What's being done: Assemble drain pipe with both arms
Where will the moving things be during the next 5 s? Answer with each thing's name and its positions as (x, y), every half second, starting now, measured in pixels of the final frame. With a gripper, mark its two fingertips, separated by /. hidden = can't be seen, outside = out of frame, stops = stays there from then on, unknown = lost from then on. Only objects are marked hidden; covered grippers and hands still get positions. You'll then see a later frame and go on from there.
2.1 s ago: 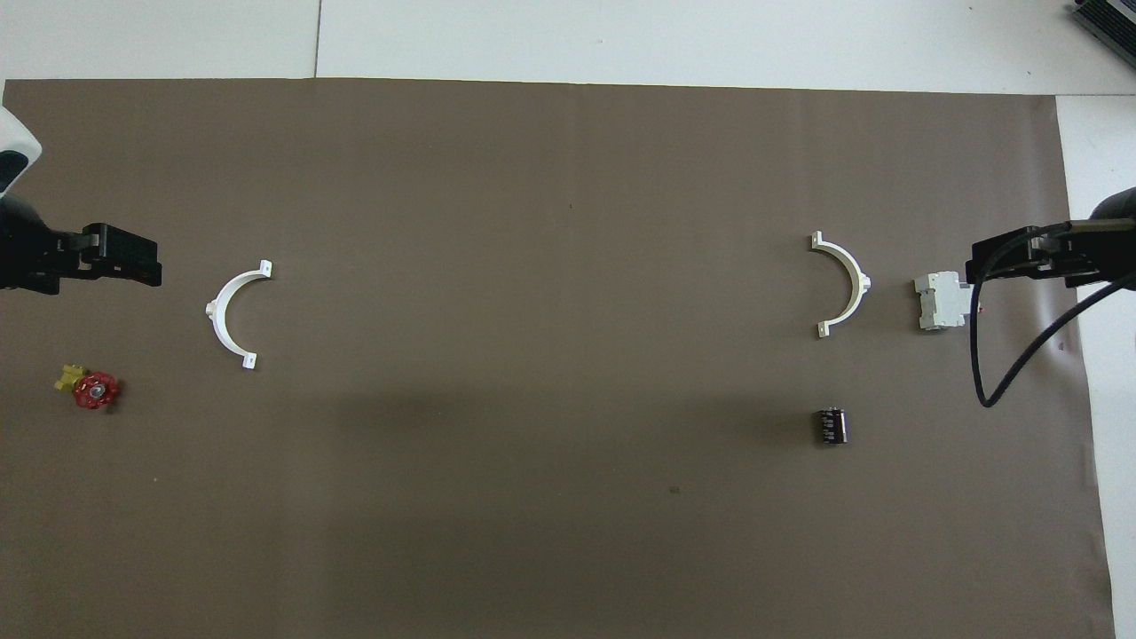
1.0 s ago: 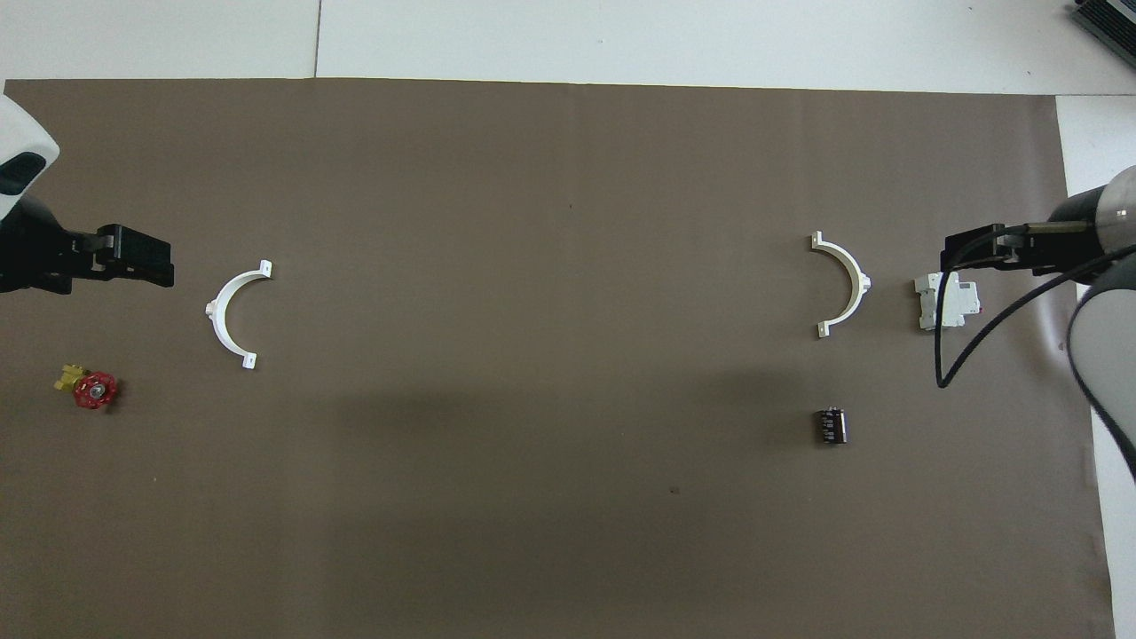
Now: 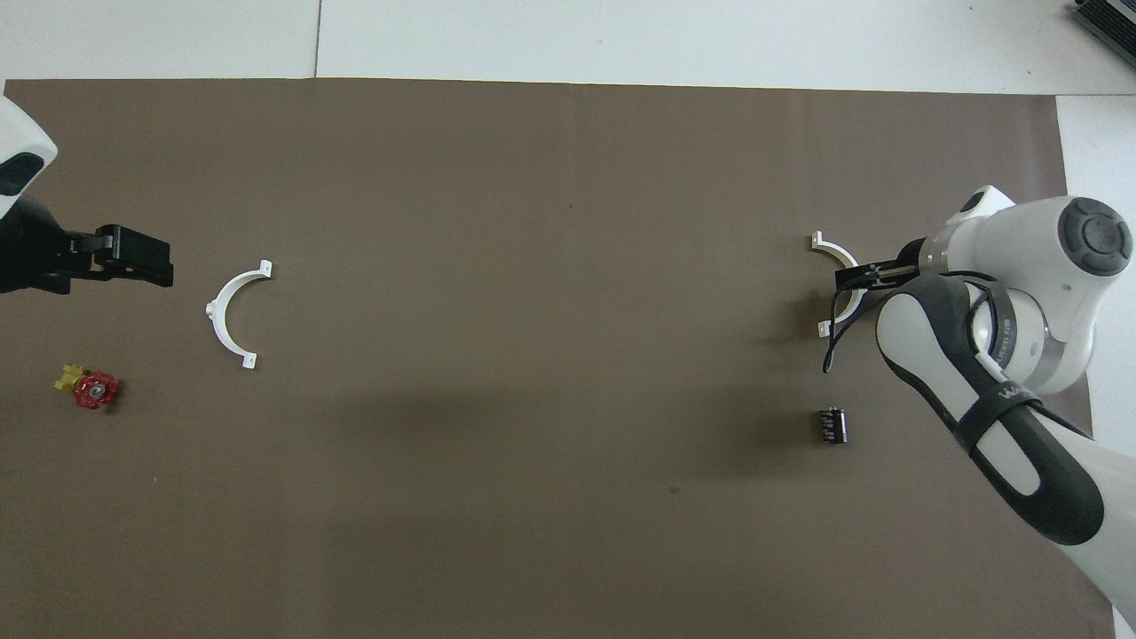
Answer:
white half-ring pipe clamp: (841, 284) (841, 284) (841, 286) (842, 282) (868, 268) (875, 276) (792, 275) (669, 283) (600, 299) (562, 315) (551, 323)
robot's right gripper: (902, 275)/(843, 281) (898, 286)/(846, 294) (886, 285)/(850, 291) (872, 277)/(859, 277) (900, 270)/(885, 269) (934, 279)/(919, 278) (825, 281)/(810, 279) (691, 286)/(676, 283) (606, 312)/(592, 309) (577, 324)/(564, 322) (576, 328)/(563, 326)

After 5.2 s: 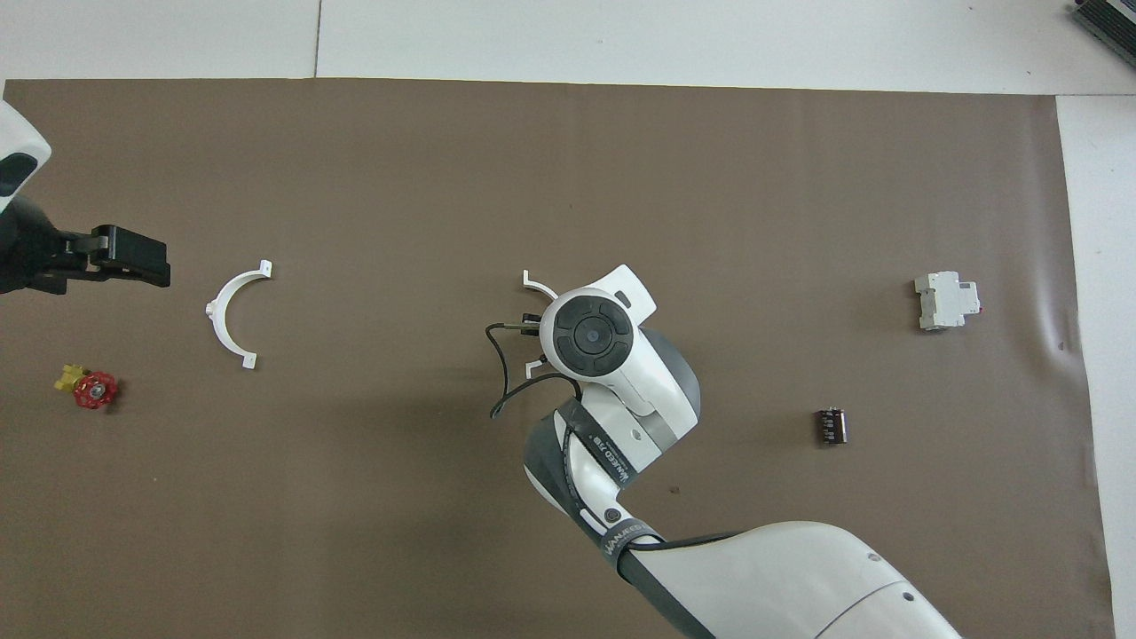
robot's left gripper: (153, 272)/(53, 280) (153, 272)/(53, 280) (154, 279)/(56, 288) (163, 285)/(74, 297) (193, 286)/(121, 310) (197, 305)/(135, 340) (220, 310)/(165, 349) (250, 308)/(197, 342) (239, 316)/(209, 334) (222, 325)/(217, 327) (192, 316)/(188, 318)
robot's right gripper: (576, 328)/(563, 327) (591, 329)/(556, 324) (674, 281)/(607, 260) (912, 246)/(828, 229) (1041, 292)/(946, 278) (1063, 296)/(969, 283) stops

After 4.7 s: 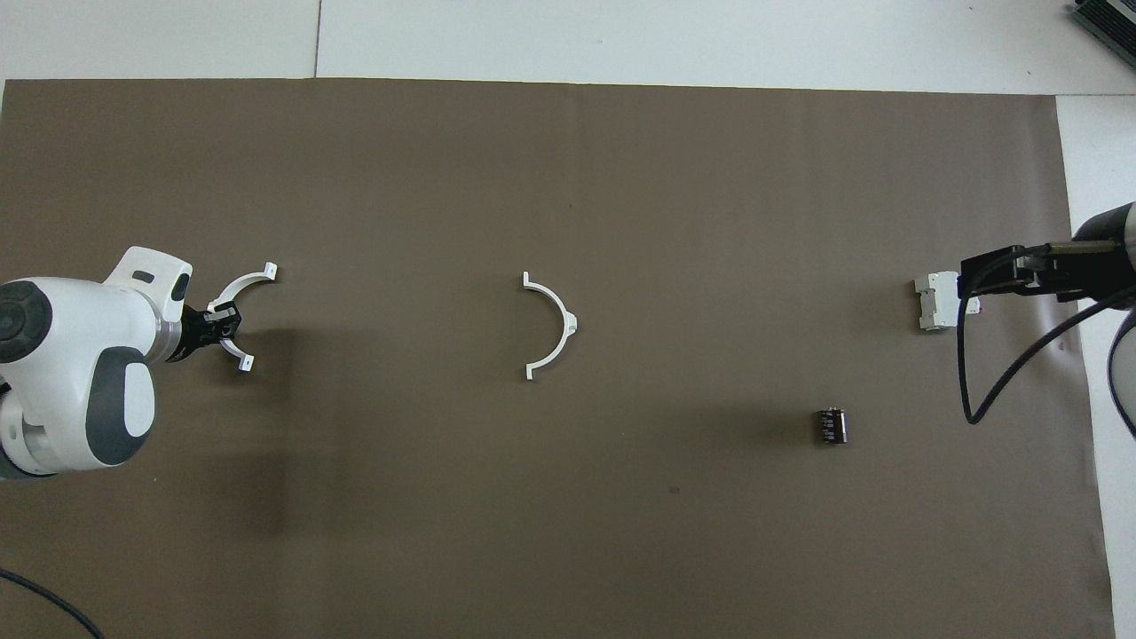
white half-ring pipe clamp: (240, 316) (209, 299) (269, 284) (363, 281) (419, 289) (443, 308) (462, 320) (473, 321) (484, 321) stops
robot's left gripper: (220, 327)/(216, 329) (177, 312)/(172, 314) (240, 298)/(235, 301) (337, 291)/(332, 293) (399, 305)/(394, 308) (423, 330)/(419, 332) (455, 338)/(452, 341) (473, 341)/(469, 344) (476, 339)/(473, 342) (487, 340)/(484, 343) (486, 339)/(483, 342)

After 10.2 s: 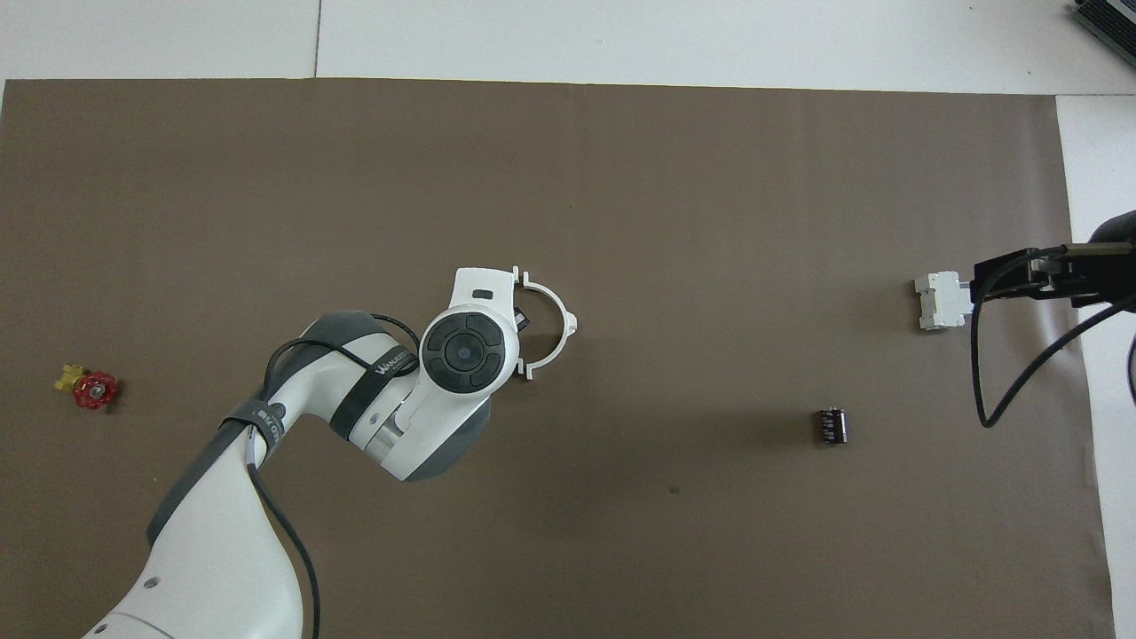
robot's left gripper: (488, 337)/(485, 340) (486, 336)/(483, 339) (486, 336)/(483, 339) (492, 331)/(477, 343) (507, 319)/(460, 357) (499, 313)/(450, 352) (433, 306)/(370, 343) (236, 312)/(146, 339) (91, 356)/outside (73, 360)/outside (51, 335)/outside
robot's right gripper: (1079, 296)/(983, 292) (1079, 296)/(983, 292) (1079, 296)/(983, 292) (1079, 296)/(983, 292) (1079, 296)/(983, 292) (1079, 296)/(983, 293) (1086, 298)/(988, 300) (1088, 299)/(991, 300) (1090, 300)/(993, 300) (1093, 300)/(996, 300) (1102, 301)/(1005, 300)

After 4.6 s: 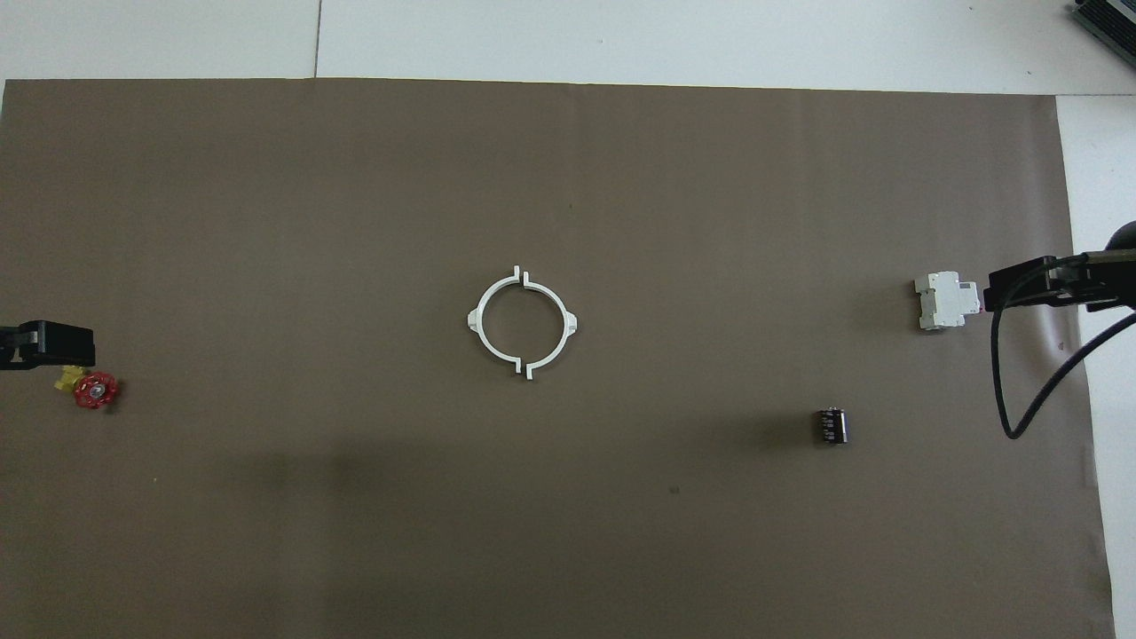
robot's left gripper: (75, 353)/outside (54, 335)/outside (102, 300)/outside (137, 308)/(33, 302) (138, 315)/(35, 313) (121, 302)/(19, 295) (105, 296)/(4, 290) (115, 299)/(18, 293) (117, 299)/(19, 292) (117, 298)/(19, 292) (104, 301)/(3, 294)

